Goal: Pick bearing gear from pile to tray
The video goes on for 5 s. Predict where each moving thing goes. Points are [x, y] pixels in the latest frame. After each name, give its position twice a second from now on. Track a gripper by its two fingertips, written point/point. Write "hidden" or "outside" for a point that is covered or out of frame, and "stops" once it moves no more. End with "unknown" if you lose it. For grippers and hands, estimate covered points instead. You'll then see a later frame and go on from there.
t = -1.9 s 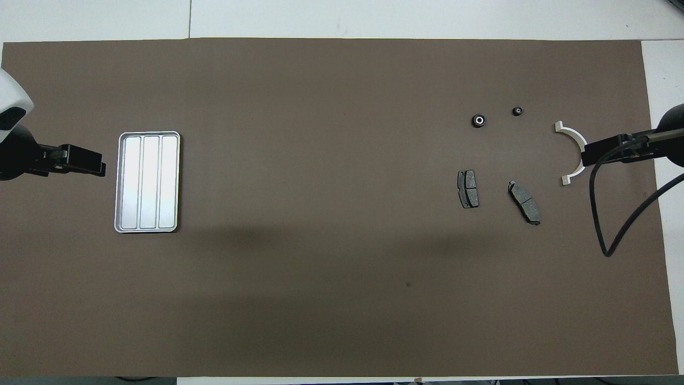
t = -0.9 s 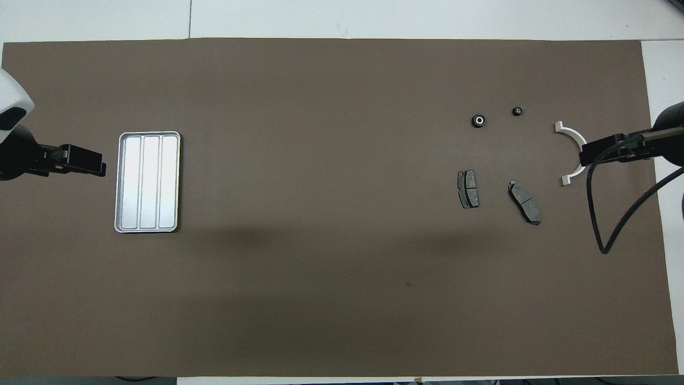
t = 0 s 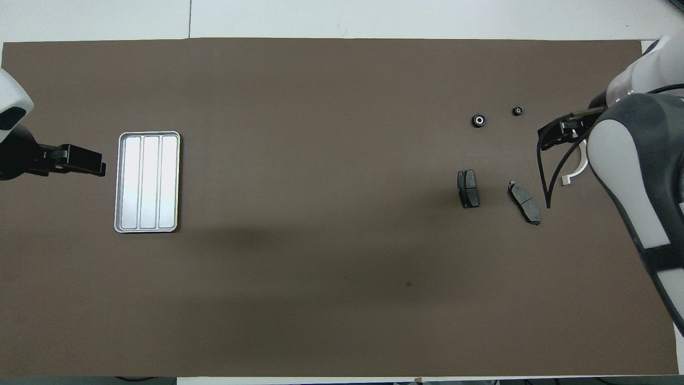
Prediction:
robot's right gripper: [593, 139]/[544, 144] [545, 125]/[503, 128] [523, 110]/[484, 111] [499, 108]/[463, 108] [495, 113]/[462, 113] [495, 117]/[462, 117] [493, 124]/[465, 124] [489, 124]/[474, 124] [487, 127]/[473, 128] [458, 123]/[444, 123] [360, 148]/[347, 142]

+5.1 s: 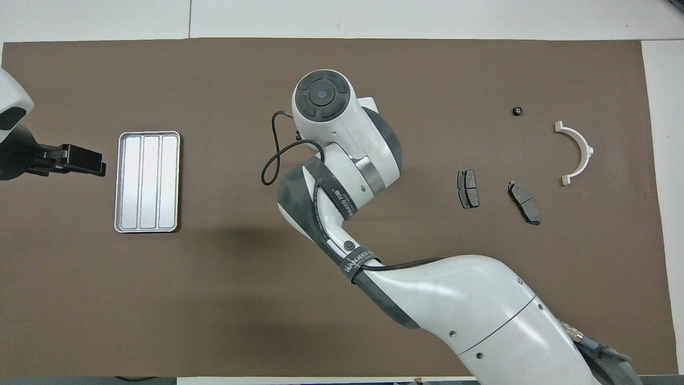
larger black bearing gear: hidden hidden hidden hidden hidden [294, 179] [294, 179] [294, 179] [294, 179] [294, 179] [273, 176]
robot's left gripper: [99, 169]/[44, 169] [99, 169]/[44, 169] [99, 169]/[44, 169] [99, 169]/[44, 169] [101, 169]/[46, 169] [132, 156]/[82, 179] [230, 147]/[191, 173] [294, 147]/[263, 169] [306, 168]/[277, 187] [301, 171]/[282, 184] [293, 174]/[282, 182]
robot's right gripper: [340, 156]/[327, 149] [302, 179]/[291, 170] [297, 185]/[287, 175] [298, 185]/[288, 176] [330, 175]/[299, 156] [440, 105]/[396, 100] [527, 92]/[485, 94] [544, 100]/[506, 102] [537, 101]/[502, 103] [534, 105]/[501, 106] [532, 106]/[505, 107]

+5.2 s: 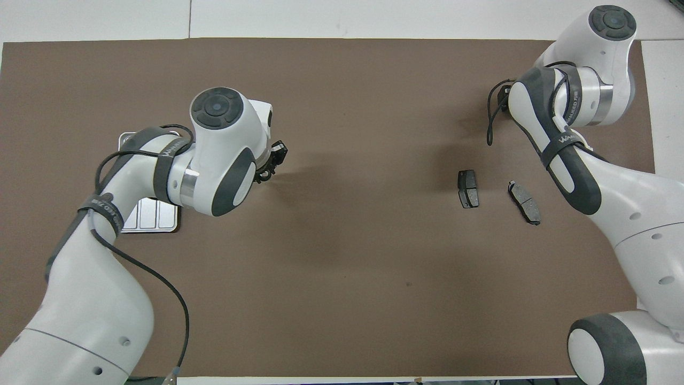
larger black bearing gear: [264, 175] [200, 181] [137, 194] [140, 200] [142, 200] [145, 202] stops
robot's left gripper: [270, 169]/[259, 177] [181, 187]/[167, 193] [136, 190]/[121, 192] [144, 197]/[130, 198] [144, 197]/[131, 198] [148, 202]/[135, 203] [150, 202]/[136, 203] [152, 201]/[139, 203] [159, 197]/[122, 201] [154, 179]/[115, 188] [215, 155]/[180, 175]
robot's right gripper: [531, 106]/[505, 107] [526, 107]/[509, 108] [521, 107]/[512, 108] [511, 118]/[502, 118] [445, 123]/[435, 122] [343, 153]/[334, 148] [303, 174]/[296, 168] [300, 179]/[293, 174] [300, 180]/[293, 175] [326, 174]/[300, 153] [477, 97]/[427, 91]

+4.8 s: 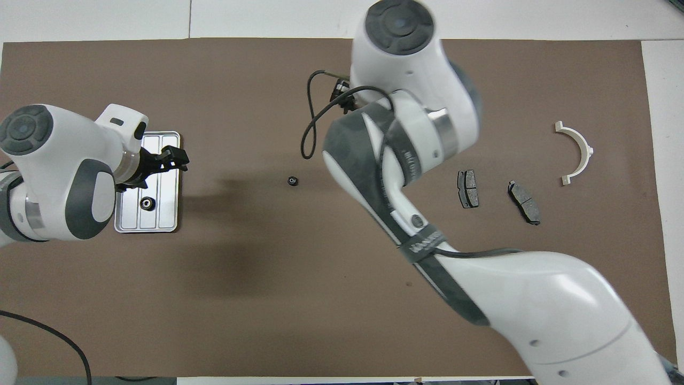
smaller black bearing gear: [292, 181] [292, 181] [292, 181] [292, 181] [280, 178] [228, 165] [145, 160] [145, 162] [149, 169] stops
robot's left gripper: [178, 166]/[142, 183] [270, 147]/[238, 169] [295, 164]/[267, 182] [299, 168]/[277, 183] [293, 175]/[285, 180] [234, 160]/[226, 165] [149, 155]/[140, 159] [148, 160]/[139, 164] [152, 166]/[143, 169] stops
robot's right gripper: [389, 128]/[348, 111] [578, 78]/[522, 81] [627, 120]/[567, 122] [652, 147]/[591, 146] [653, 164]/[593, 162] [654, 169]/[593, 168] [655, 173]/[594, 172] [654, 173]/[594, 172] stops

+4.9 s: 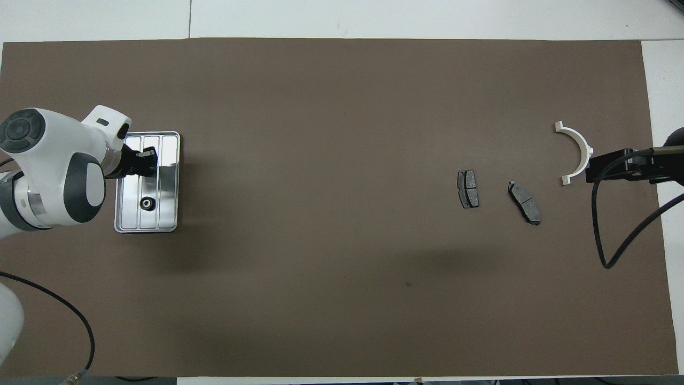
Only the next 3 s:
robot's left gripper: [150, 166]/[141, 169] [156, 162]/[130, 171] [131, 159]/[90, 175] [84, 186]/[33, 205] [73, 188]/[19, 207] [69, 183]/[14, 195] [68, 181]/[13, 192]

